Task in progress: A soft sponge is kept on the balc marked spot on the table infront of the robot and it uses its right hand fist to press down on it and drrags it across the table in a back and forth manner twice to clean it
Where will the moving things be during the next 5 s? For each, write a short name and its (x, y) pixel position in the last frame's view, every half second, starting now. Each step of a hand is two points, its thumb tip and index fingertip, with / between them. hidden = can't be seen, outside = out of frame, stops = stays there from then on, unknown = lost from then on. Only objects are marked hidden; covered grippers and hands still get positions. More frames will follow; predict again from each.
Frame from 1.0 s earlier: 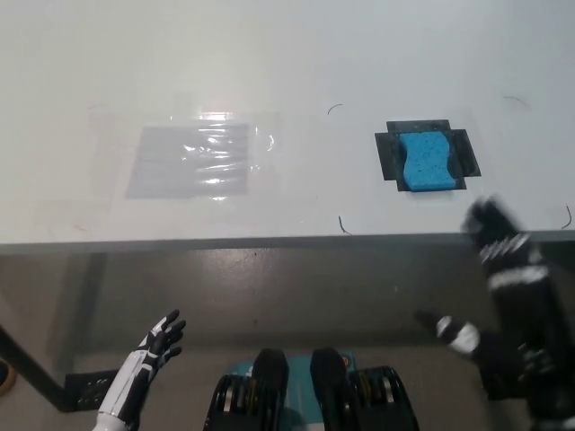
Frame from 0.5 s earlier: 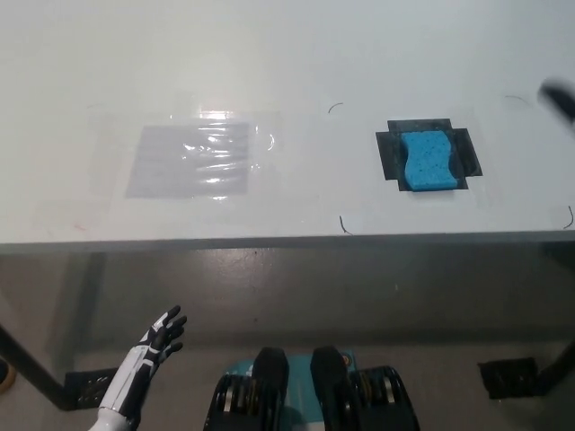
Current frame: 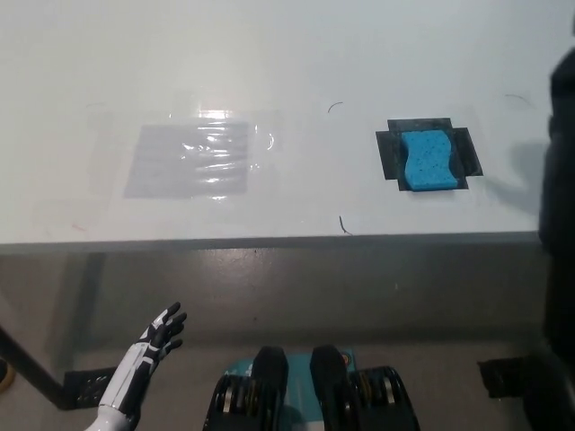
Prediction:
blue sponge: (429, 161) (429, 161) (429, 161) (430, 163) (429, 165) (372, 174) (284, 191) (322, 191) (456, 175) (553, 175) (573, 180)
left hand: (163, 326)/(178, 304) (163, 327)/(178, 305) (162, 327)/(177, 304) (161, 329)/(177, 305) (161, 330)/(177, 305) (161, 328)/(178, 303) (162, 323)/(178, 298) (161, 320)/(178, 295) (159, 318)/(176, 293) stops
right hand: outside (385, 13)/(445, 4) (384, 72)/(428, 66) (383, 123)/(416, 120) (379, 134)/(417, 132) (321, 145)/(366, 140) (230, 166)/(278, 152) (269, 169)/(316, 152) (413, 155)/(457, 138) (510, 141)/(556, 135) (538, 141)/(573, 136)

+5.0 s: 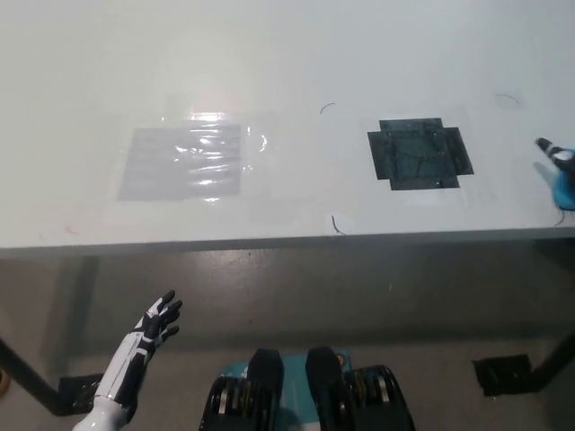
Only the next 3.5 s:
blue sponge: (573, 180) (434, 166) (411, 167) stops
right hand: (538, 141)/(573, 136) (399, 141)/(436, 128) (367, 134)/(413, 128) (361, 138)/(385, 113) (373, 83)/(428, 13) (404, 94)/(469, 4) (418, 290)/(483, 182) (400, 353)/(456, 263)

